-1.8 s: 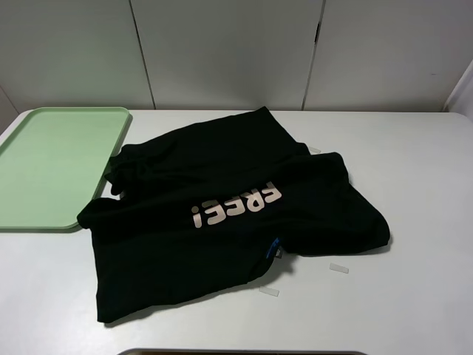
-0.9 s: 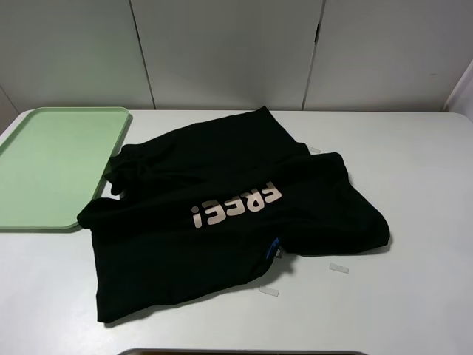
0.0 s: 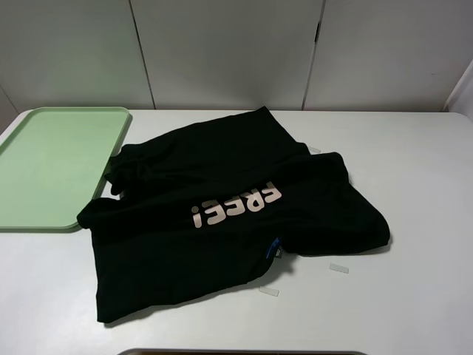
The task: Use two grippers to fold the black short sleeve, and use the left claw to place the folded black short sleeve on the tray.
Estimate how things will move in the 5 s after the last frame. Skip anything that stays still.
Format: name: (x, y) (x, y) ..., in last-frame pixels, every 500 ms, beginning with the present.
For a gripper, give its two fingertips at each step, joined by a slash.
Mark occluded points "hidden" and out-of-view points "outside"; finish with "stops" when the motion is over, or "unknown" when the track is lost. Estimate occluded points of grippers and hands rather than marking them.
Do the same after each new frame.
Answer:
left gripper: outside outside (33, 223)/(34, 213) (61, 228)/(53, 206) (80, 230)/(76, 205) (98, 233)/(99, 205) (113, 234)/(118, 205) stops
right gripper: outside (378, 133)/(369, 121) (332, 176)/(326, 166) (329, 192)/(326, 180) (335, 194)/(328, 178) (342, 196)/(329, 177) (346, 196)/(331, 174) (341, 185)/(327, 163) (335, 187)/(323, 164) (330, 189)/(321, 165) (328, 190)/(321, 171)

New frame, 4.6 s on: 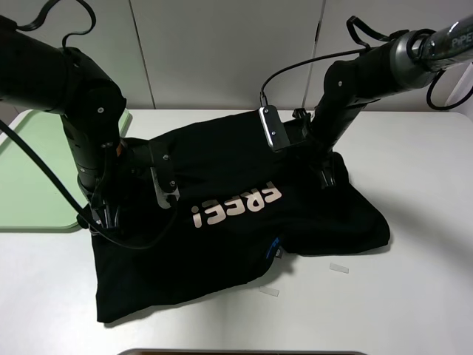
black short-sleeve shirt: (224, 209) (224, 209) (224, 209) (224, 209) (224, 209) (223, 209) (221, 209) (225, 208) (239, 187) (261, 128) (273, 98)
left gripper: (111, 234)/(116, 208) (112, 233)/(117, 209) (114, 232)/(119, 211) (122, 239)/(125, 221) (123, 248)/(126, 238) (123, 250)/(126, 243) (123, 250)/(126, 244) (114, 214)/(118, 209) (114, 155)/(119, 150) (109, 65)/(114, 60) outside
right gripper: (328, 189)/(320, 166) (328, 190)/(322, 173) (327, 190)/(323, 180) (327, 190)/(324, 183) (327, 190)/(323, 183) (318, 186)/(315, 180) (311, 183)/(308, 177) (330, 185)/(327, 179) (363, 148)/(358, 142) (428, 104)/(422, 97) outside

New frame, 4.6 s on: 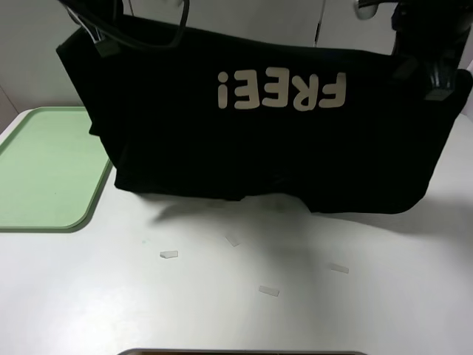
black short-sleeve shirt: (263, 121) (274, 95) (286, 70) (293, 73) (296, 113) (289, 165) (277, 195) (275, 169) (282, 127) (287, 132) (287, 152)
left gripper: (108, 54)/(113, 49) outside outside outside outside (71, 101)/(77, 93) (89, 157)/(95, 150) (132, 138)/(137, 133) (164, 115)/(169, 110) (167, 127)/(172, 122) (166, 154)/(172, 150)
right gripper: (436, 98)/(430, 92) outside outside outside outside outside outside (413, 133)/(408, 127) (408, 97)/(403, 91) (406, 115)/(401, 109) (400, 149)/(395, 144)

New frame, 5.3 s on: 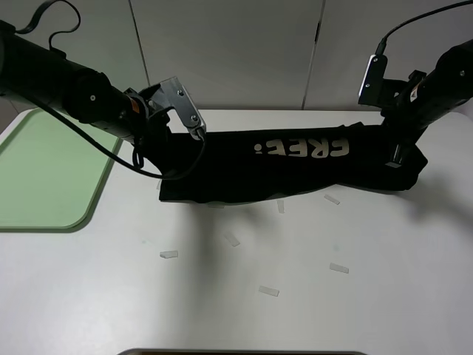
black short-sleeve shirt: (285, 162) (288, 166) (291, 163) (289, 167) (287, 171) stops
left gripper: (169, 170)/(175, 166) (161, 174)/(175, 159) (154, 162)/(175, 141) (151, 153)/(175, 134) (149, 143)/(176, 128) (130, 132)/(159, 122) (72, 111)/(87, 98) (7, 110)/(16, 91) outside outside outside
right gripper: (394, 167)/(389, 162) (400, 166)/(390, 152) (412, 144)/(401, 129) (416, 149)/(406, 137) (419, 153)/(411, 145) (405, 153)/(397, 145) (390, 151)/(384, 142) (382, 152)/(375, 142) (377, 150)/(370, 141) (374, 149)/(368, 140) (373, 140)/(367, 129)

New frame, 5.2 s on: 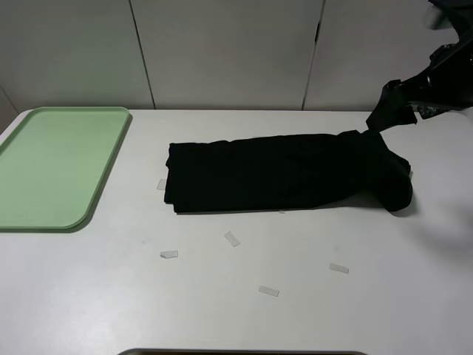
black short-sleeve shirt: (287, 172) (287, 172) (287, 172) (287, 172) (287, 172) (279, 172) (266, 171) stops
right gripper: (372, 132)/(367, 121) (383, 137)/(378, 126) (373, 146)/(364, 135) (346, 159)/(332, 141) (328, 179)/(315, 157) (308, 187)/(298, 165) (290, 160)/(279, 147) (314, 129)/(302, 127) (360, 158)/(346, 147) (362, 172)/(352, 155) (362, 169)/(356, 158)

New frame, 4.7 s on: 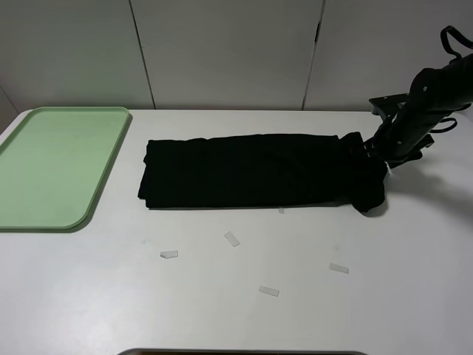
black short-sleeve shirt: (264, 171) (269, 171) (279, 169) (299, 166) (300, 170) (300, 170) (300, 170) (299, 170) (302, 170) (316, 169) (331, 167)
right gripper: (362, 175)/(353, 158) (361, 166)/(358, 159) (381, 148)/(378, 142) (396, 137)/(391, 131) (403, 150)/(390, 138) (415, 155)/(402, 145) (421, 159)/(409, 152) (410, 164)/(402, 155) (406, 165)/(401, 156) (422, 154)/(417, 145) (438, 142)/(433, 135)

